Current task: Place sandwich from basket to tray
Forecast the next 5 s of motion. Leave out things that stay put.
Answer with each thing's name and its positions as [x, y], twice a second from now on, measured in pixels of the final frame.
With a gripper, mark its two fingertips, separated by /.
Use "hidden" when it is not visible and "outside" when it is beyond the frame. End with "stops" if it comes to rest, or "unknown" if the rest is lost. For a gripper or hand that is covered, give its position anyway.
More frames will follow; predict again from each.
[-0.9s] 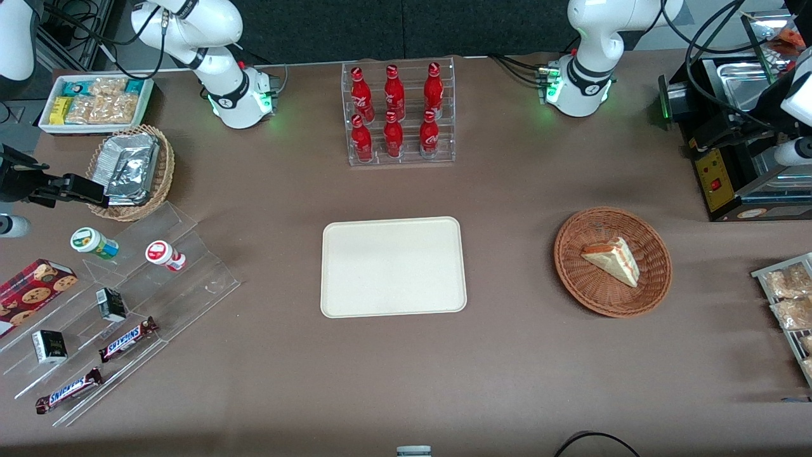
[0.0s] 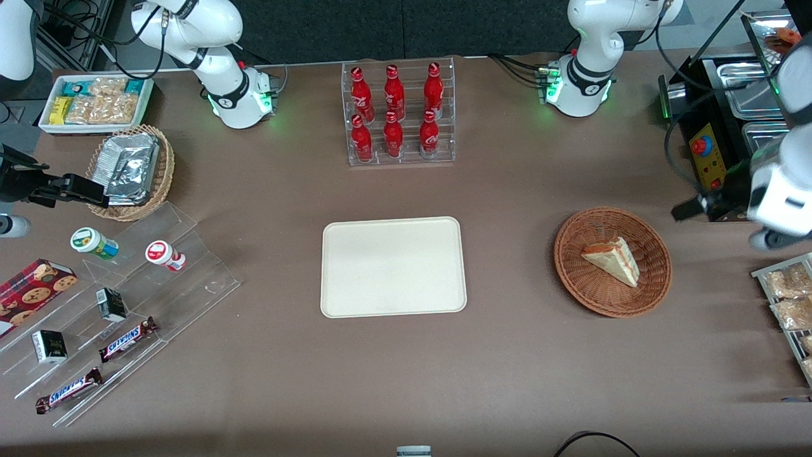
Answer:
triangular sandwich: [614, 261] [614, 261] [614, 261] [614, 261] [614, 262] [614, 264] [575, 261] [527, 257] [475, 255] [418, 260] [408, 265]
gripper: [675, 215]/[719, 198] [648, 263]/[667, 230] [628, 265]/[639, 233] [622, 263]/[632, 233] [612, 266]/[623, 236] [608, 263]/[614, 248] [614, 244]/[620, 236] [547, 230]/[553, 225] [463, 224]/[470, 222] [414, 237]/[421, 236] [406, 242]/[412, 241]

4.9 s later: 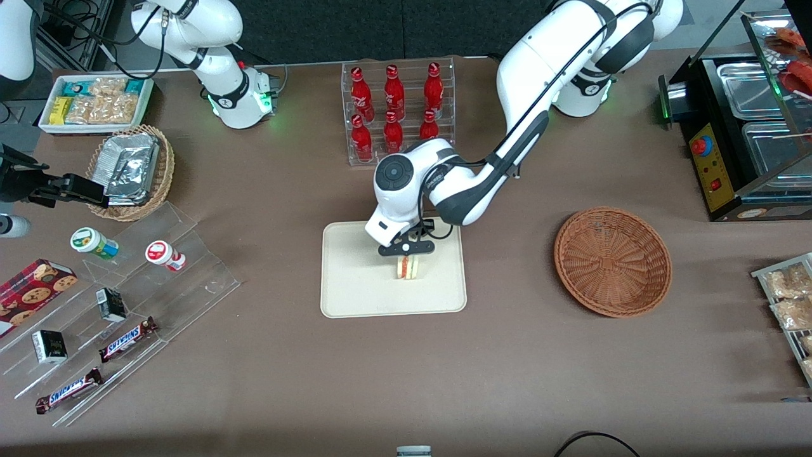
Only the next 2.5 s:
gripper: [406, 240]/[413, 239] [410, 250]/[417, 249] [402, 257]/[419, 253] [431, 250]/[470, 235] [530, 215]/[576, 198] [633, 179]/[685, 171]

